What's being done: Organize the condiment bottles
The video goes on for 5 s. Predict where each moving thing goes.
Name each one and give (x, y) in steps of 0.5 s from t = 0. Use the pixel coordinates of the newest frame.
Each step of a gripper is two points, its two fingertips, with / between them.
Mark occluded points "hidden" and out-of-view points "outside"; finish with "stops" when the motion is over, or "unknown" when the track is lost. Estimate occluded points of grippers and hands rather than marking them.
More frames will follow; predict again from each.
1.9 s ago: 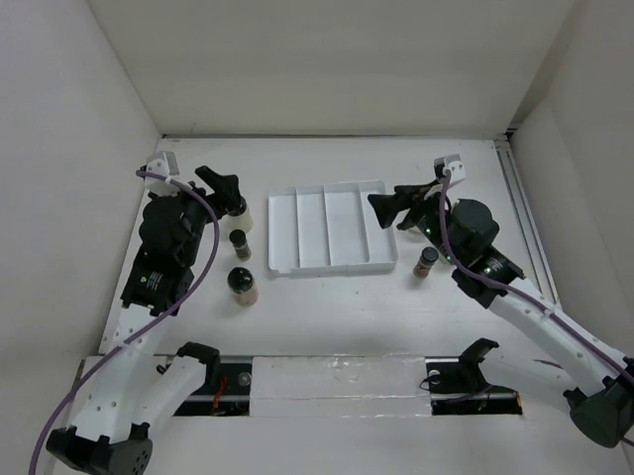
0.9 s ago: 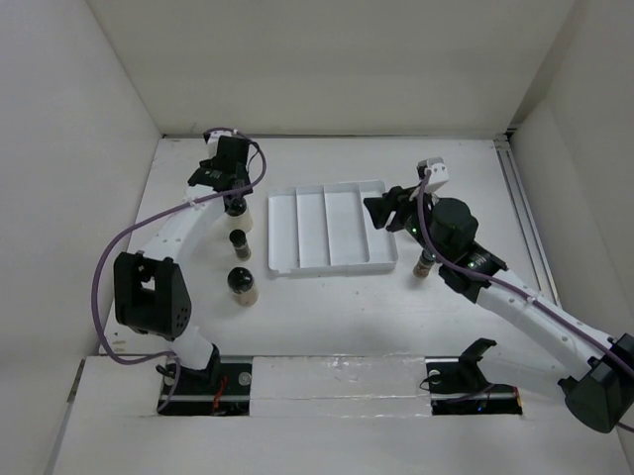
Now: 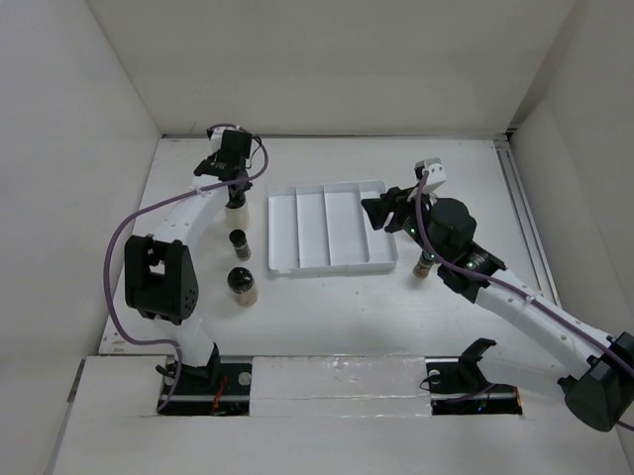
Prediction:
black-capped bottle of white powder: (237, 209) (261, 202) (278, 198) stops
small yellow bottle: hidden hidden hidden hidden hidden hidden (445, 227) (445, 227) (404, 219) (331, 207) (281, 222)
left gripper: (227, 200)/(245, 198) (250, 194)/(267, 190) (265, 190)/(284, 186) (268, 191)/(287, 188) (262, 187)/(299, 179) (256, 146)/(284, 166) (221, 212)/(262, 217) (226, 217)/(262, 222) (219, 220)/(252, 221) (203, 221)/(237, 218) (189, 225)/(213, 215)
right gripper: (363, 201)/(386, 231) (361, 202)/(385, 231) (359, 203)/(384, 231) (359, 203)/(382, 231) (363, 201)/(383, 230) (390, 198)/(401, 224) (429, 210)/(454, 223) (438, 212)/(457, 221) (402, 206)/(416, 214) (332, 193)/(342, 203) (275, 207)/(287, 214)

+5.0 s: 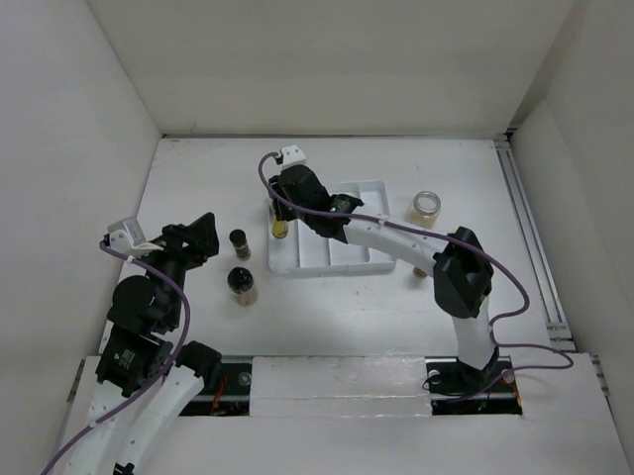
black-capped bottle of brown seasoning: (243, 286) (243, 286) (243, 286) (233, 289) (216, 293) (216, 293) (215, 291) (222, 216) (306, 175) (312, 204) (312, 196)
left gripper: (188, 226)/(212, 215) (188, 226)/(212, 215) (164, 226)/(200, 213) (158, 227)/(197, 213) (134, 240)/(178, 218) (107, 262)/(157, 224) (100, 270)/(150, 227) (102, 269)/(152, 227) (189, 204)/(224, 205) (226, 195)/(251, 231) (233, 200)/(258, 234)
right gripper: (272, 208)/(285, 215) (274, 224)/(294, 220) (252, 228)/(280, 238) (222, 267)/(243, 297) (217, 259)/(235, 292) (210, 266)/(224, 296) (209, 267)/(220, 293) (229, 194)/(238, 216) (313, 155)/(319, 180) (306, 192)/(325, 193) (303, 184)/(325, 188)

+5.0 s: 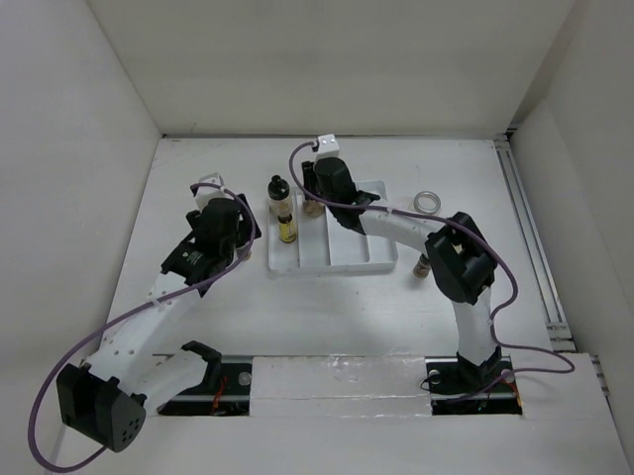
small dark spice jar: (240, 244) (240, 244) (238, 244) (237, 244) (245, 232) (271, 206) (324, 211) hidden (312, 231) (312, 236) (312, 237)
left gripper: (233, 200)/(259, 235) (226, 233)/(259, 236) (226, 238)/(251, 238) (227, 241)/(244, 239) (235, 227)/(249, 228) (260, 196)/(263, 207) (312, 207)/(324, 201) (301, 219)/(317, 217) (303, 228)/(321, 227) (303, 233)/(322, 232) (284, 224)/(325, 228)
right gripper: (303, 184)/(325, 188) (305, 172)/(334, 178) (320, 175)/(347, 192) (333, 179)/(359, 204) (338, 180)/(366, 207) (355, 178)/(383, 206) (364, 179)/(392, 209) (371, 192)/(398, 220) (375, 203)/(404, 231) (392, 213)/(416, 242) (418, 240)/(433, 259)

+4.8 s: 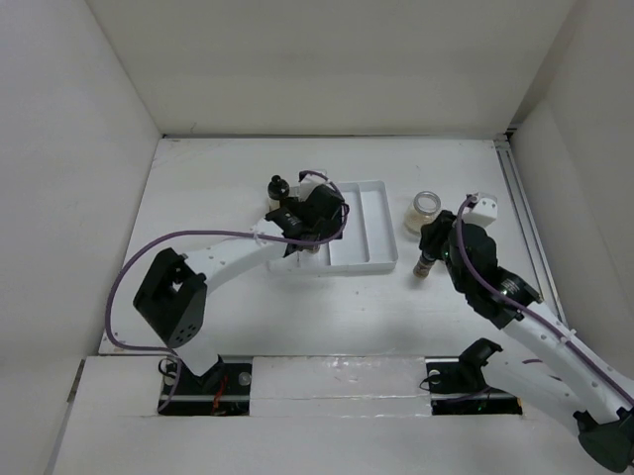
small brown spice jar: (425, 262) (425, 262) (421, 257) (416, 249) hidden (372, 189) (373, 194) stops
yellow-capped shaker: hidden hidden hidden (454, 246) (454, 246) (454, 246) (454, 246) (454, 246) (453, 246) (442, 236) (397, 220)
left gripper: (293, 236)/(337, 236) (267, 205)/(305, 214) (258, 196)/(288, 211) (263, 205)/(285, 222) (259, 206)/(283, 222) (260, 207)/(284, 222) (262, 206)/(285, 223) (260, 208)/(285, 223) stops
right gripper: (421, 234)/(432, 257) (412, 252)/(435, 263) (407, 257)/(431, 261) (396, 242)/(413, 243) (357, 199)/(375, 199) (361, 192)/(381, 193) (365, 190)/(388, 191) (408, 207)/(434, 218) (445, 232)/(468, 248) (435, 231)/(454, 240) (391, 216)/(408, 221)

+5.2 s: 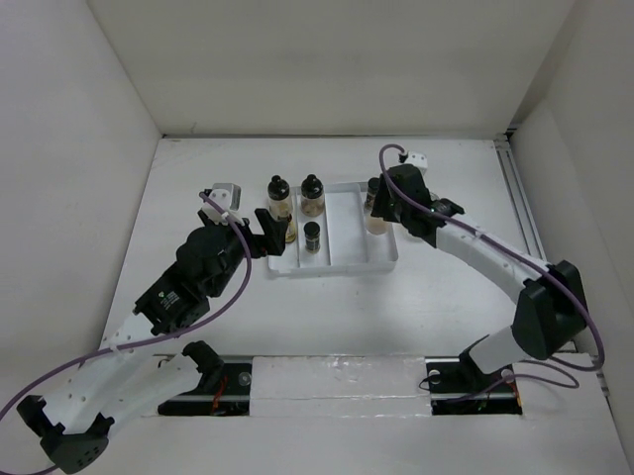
wide glass jar: (422, 213) (422, 213) (422, 213) (422, 213) (422, 213) (423, 212) (411, 192) (366, 184) (346, 193) (343, 201) (344, 200)
right gripper: (373, 212)/(391, 215) (368, 213)/(389, 217) (360, 216)/(398, 219) (408, 194)/(444, 206) (406, 204)/(442, 212) (406, 205)/(441, 213) (396, 193)/(427, 198) (357, 190)/(383, 190) (334, 199)/(362, 196) (330, 206)/(358, 202) (328, 198)/(362, 196)

